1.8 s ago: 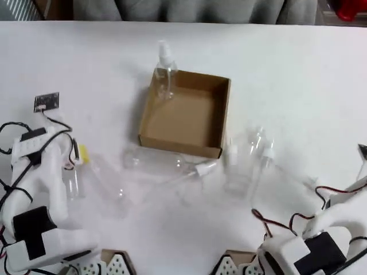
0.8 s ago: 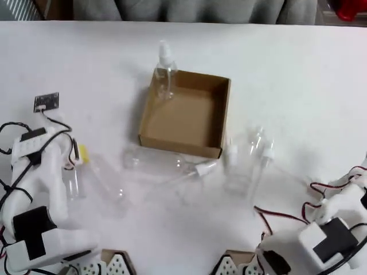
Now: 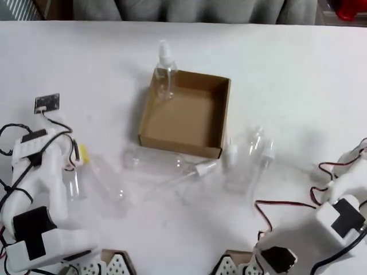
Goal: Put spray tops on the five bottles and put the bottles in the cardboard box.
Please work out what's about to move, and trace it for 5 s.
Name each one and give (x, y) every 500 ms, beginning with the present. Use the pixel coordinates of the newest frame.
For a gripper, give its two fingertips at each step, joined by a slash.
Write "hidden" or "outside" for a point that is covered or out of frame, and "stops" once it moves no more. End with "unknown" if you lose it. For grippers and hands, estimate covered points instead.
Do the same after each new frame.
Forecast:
white spray top with tube: (313, 171) (313, 169) (313, 169) (313, 169) (312, 170) (311, 171) (309, 172) (307, 173) (305, 175) stops
right gripper: (327, 172)/(342, 187) (325, 167)/(341, 183) (321, 162)/(338, 180) (321, 162)/(337, 181) (323, 165)/(338, 182) (325, 167)/(339, 183) (326, 168)/(339, 183) (326, 167)/(339, 183) (326, 166)/(338, 182) (327, 165)/(340, 182) (316, 180)/(334, 196)

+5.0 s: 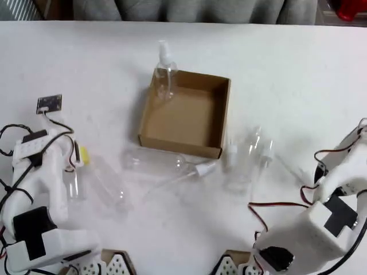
white spray top with tube: (304, 178) (304, 178) (306, 177) (307, 177) (308, 176) (310, 173) (312, 170) (313, 161) (313, 152) (314, 143) (314, 143)
right gripper: (316, 180)/(334, 196) (315, 182)/(334, 198) (316, 183)/(334, 199) (317, 184)/(334, 199) (317, 184)/(334, 199) (316, 180)/(333, 195) (314, 177)/(333, 191) (318, 164)/(336, 179) (323, 151)/(339, 166) (327, 139)/(342, 154) (325, 137)/(338, 154)

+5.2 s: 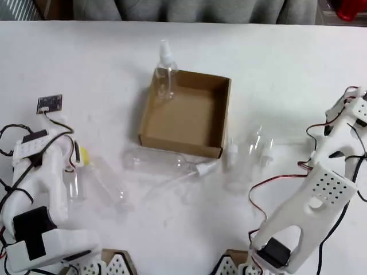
white spray top with tube: (314, 143) (317, 141) (322, 130) (342, 97) (352, 85) (343, 81) (322, 73) (309, 68) (268, 76) (240, 83) (216, 85)
clear plastic bottle: (67, 167) (67, 167) (67, 167) (67, 167) (67, 167) (67, 167) (67, 167) (67, 167) (43, 134) (41, 131) (76, 137)
left gripper: (50, 152)/(83, 147) (50, 152)/(83, 147) (50, 152)/(83, 147) (50, 152)/(83, 147) (50, 152)/(83, 147) (50, 152)/(83, 147) (50, 152)/(83, 147) (50, 152)/(83, 147) (25, 118)/(61, 112) (24, 109)/(63, 103) (64, 114)/(101, 114)
right gripper: (324, 136)/(337, 154) (322, 134)/(330, 148) (328, 120)/(337, 132) (348, 82)/(359, 91) (362, 66)/(366, 76) outside (336, 24)/(358, 29) (304, 33)/(337, 38) (257, 52)/(290, 51) (226, 61)/(257, 57) (201, 64)/(229, 57)

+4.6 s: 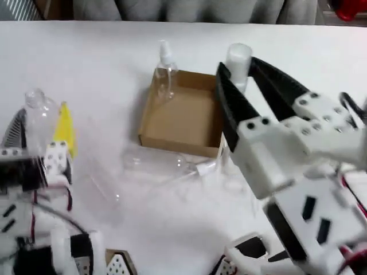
white spray top with tube: (235, 85) (211, 85) (188, 85) (185, 71) (191, 51) (191, 46) (184, 51) (181, 61) (175, 62) (172, 62) (168, 63)
clear plastic bottle: (42, 132) (85, 138) (126, 144) (137, 151) (142, 157) (145, 158) stops
left gripper: (25, 108)/(64, 102) (74, 116)/(110, 116) (121, 123)/(155, 131) (132, 131)/(165, 140) (137, 134)/(170, 146) (140, 136)/(173, 148) stops
right gripper: (221, 62)/(251, 57) (196, 64)/(224, 57) (171, 65)/(196, 56) (171, 46)/(196, 42) (187, 20)/(209, 22) (190, 14)/(212, 19) (180, 22)/(202, 24) (174, 38)/(200, 35) (167, 38)/(193, 35) (164, 37)/(189, 34) (160, 37)/(184, 34)

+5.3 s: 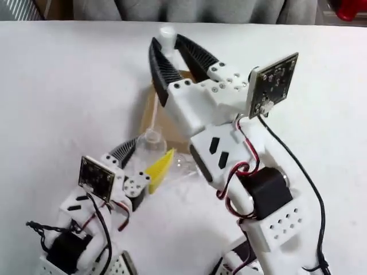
white spray top with tube: (163, 64) (162, 70) (162, 68) (173, 64) (166, 69) (158, 91) (153, 108) (154, 121) (156, 132) (153, 132) (148, 132)
right gripper: (154, 38)/(177, 34) (151, 48)/(178, 42) (151, 46)/(175, 40) (164, 41)/(189, 37) (156, 47)/(180, 42) (144, 70)/(166, 64) (142, 92)/(161, 86) (146, 108)/(165, 104) (150, 121)/(171, 116) (149, 120)/(170, 115) (143, 121)/(163, 114)

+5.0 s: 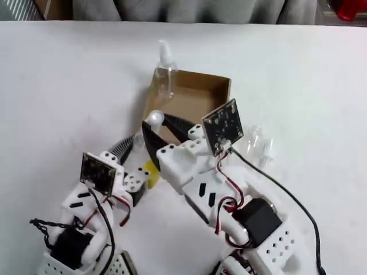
white spray top with tube: (148, 132) (146, 127) (149, 129) (150, 128) (149, 128) (148, 127) (138, 119) (123, 109) (132, 104) (129, 106) (119, 120)
clear plastic bottle: (142, 155) (140, 155) (141, 155) (142, 155) (142, 155) (141, 155) (136, 145) (127, 134) (133, 129) (130, 131) (125, 137)
left gripper: (137, 135)/(170, 145) (135, 135)/(169, 144) (136, 135)/(170, 145) (136, 134)/(170, 145) (136, 134)/(170, 145) (136, 134)/(169, 145) (127, 124)/(161, 134) (114, 117)/(151, 119) (125, 112)/(158, 116) (122, 113)/(154, 115) (113, 119)/(150, 120)
right gripper: (143, 121)/(163, 114) (138, 116)/(157, 109) (132, 125)/(168, 110) (150, 122)/(179, 105) (167, 108)/(175, 106) (164, 102)/(170, 101) (180, 111)/(186, 109) (166, 143)/(172, 141) (139, 168)/(144, 164) (136, 167)/(142, 161) (139, 168)/(144, 158)

